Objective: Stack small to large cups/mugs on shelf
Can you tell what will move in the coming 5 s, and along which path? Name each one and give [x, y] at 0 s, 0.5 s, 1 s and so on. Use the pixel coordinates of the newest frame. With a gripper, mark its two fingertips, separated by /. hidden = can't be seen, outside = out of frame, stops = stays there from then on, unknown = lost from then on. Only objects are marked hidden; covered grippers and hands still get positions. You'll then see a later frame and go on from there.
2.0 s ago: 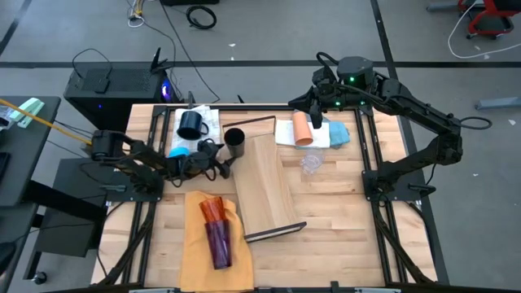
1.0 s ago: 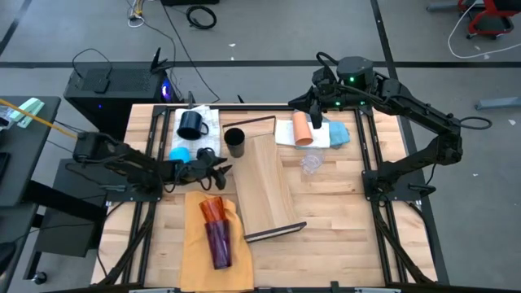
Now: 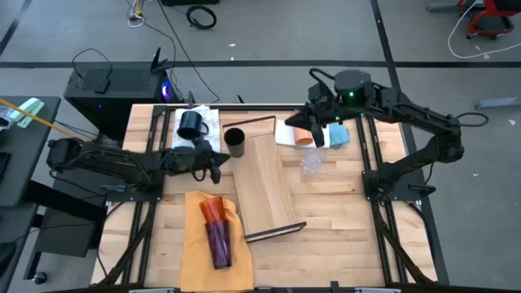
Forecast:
robot's left gripper: [231, 156]/[232, 156] [223, 169]/[223, 169] [212, 182]/[213, 185] [232, 175]/[232, 176] [225, 202]/[225, 205] [206, 188]/[210, 197] [207, 189]/[209, 195] [204, 199]/[205, 203] [209, 203]/[210, 208] [211, 209]/[212, 214] [215, 209]/[215, 210]
robot's right gripper: [285, 124]/[285, 123] [284, 129]/[284, 128] [291, 147]/[290, 146] [331, 158]/[331, 157] [339, 149]/[339, 149] [324, 152]/[324, 152] [318, 156]/[318, 156] [318, 156]/[318, 155] [317, 153]/[317, 153] stops

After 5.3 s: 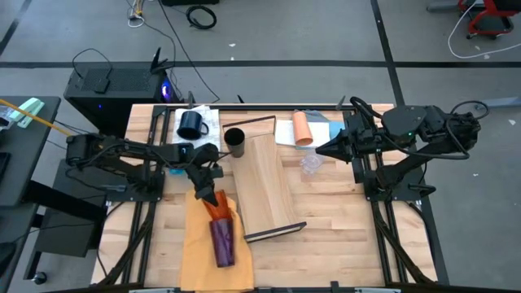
translucent orange cup: [217, 208] [215, 200] [210, 194] [220, 185] [230, 176] [239, 170] hidden [242, 169] stops
robot's left gripper: [217, 205]/[217, 205] [216, 200]/[216, 200] [209, 194]/[209, 194] [216, 166]/[216, 166] [228, 182]/[228, 183] [239, 174]/[239, 174] [239, 180]/[239, 181] [243, 176]/[243, 176] stops

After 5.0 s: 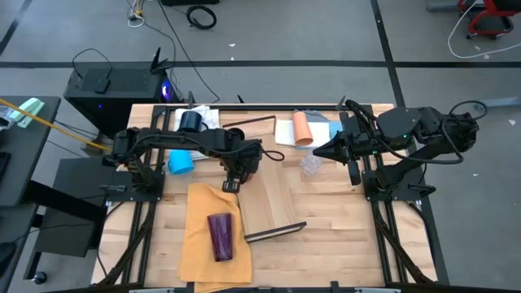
robot's left gripper: [241, 174]/[241, 175] [241, 173]/[241, 174] [242, 172]/[242, 176] [243, 171]/[242, 177] [242, 168]/[241, 178] [242, 164]/[241, 173] [243, 163]/[243, 172] [245, 162]/[244, 171] [224, 135]/[228, 144] [225, 117]/[230, 127] [200, 99]/[206, 105]

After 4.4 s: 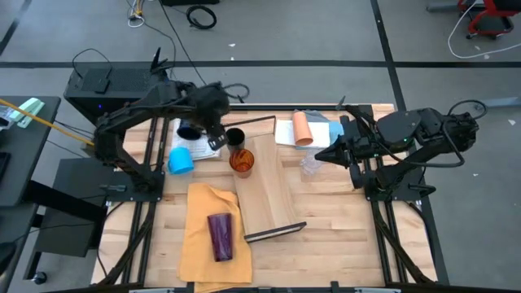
robot's left gripper: [218, 123]/[223, 133] [208, 94]/[214, 101] [183, 127]/[191, 135] [168, 153]/[178, 158] [163, 158]/[172, 162] [171, 159]/[181, 162] [175, 158]/[186, 169] [177, 157]/[184, 170] [176, 163]/[181, 176] [178, 158]/[184, 170] [179, 157]/[180, 161]

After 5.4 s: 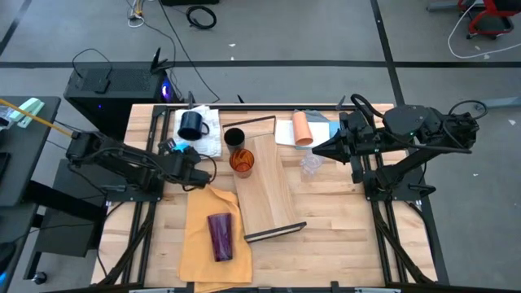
bright blue mug: [180, 156] [195, 163] [211, 170] [225, 177] [233, 187] [242, 197] [245, 195] stops
robot's left gripper: [179, 158]/[180, 159] [186, 156]/[186, 157] [198, 143]/[199, 143] [222, 170]/[222, 170] [233, 181]/[233, 181] [244, 184]/[244, 185] [248, 182]/[248, 182] stops
robot's right gripper: [313, 151]/[313, 151] [313, 152]/[313, 151] [314, 160]/[314, 159] [312, 166]/[311, 163] stops

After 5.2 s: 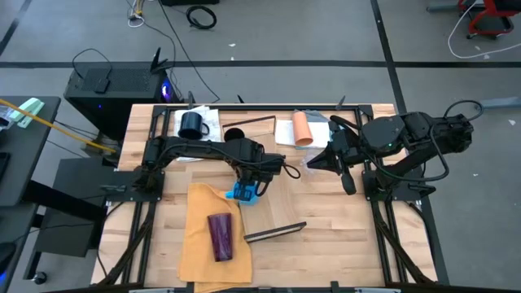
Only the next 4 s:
robot's left gripper: [248, 179]/[248, 180] [250, 177]/[249, 182] [250, 177]/[249, 182] [253, 175]/[251, 183] [267, 168]/[266, 178] [287, 168]/[286, 176] [290, 174]/[290, 183] [291, 111]/[290, 120] [293, 131]/[293, 131]
robot's right gripper: [308, 167]/[308, 165] [308, 167]/[308, 165] [308, 167]/[308, 165] [308, 167]/[308, 165] [308, 167]/[308, 165] [317, 162]/[316, 161] [331, 133]/[331, 132] [321, 128]/[321, 127] [326, 135]/[327, 134]

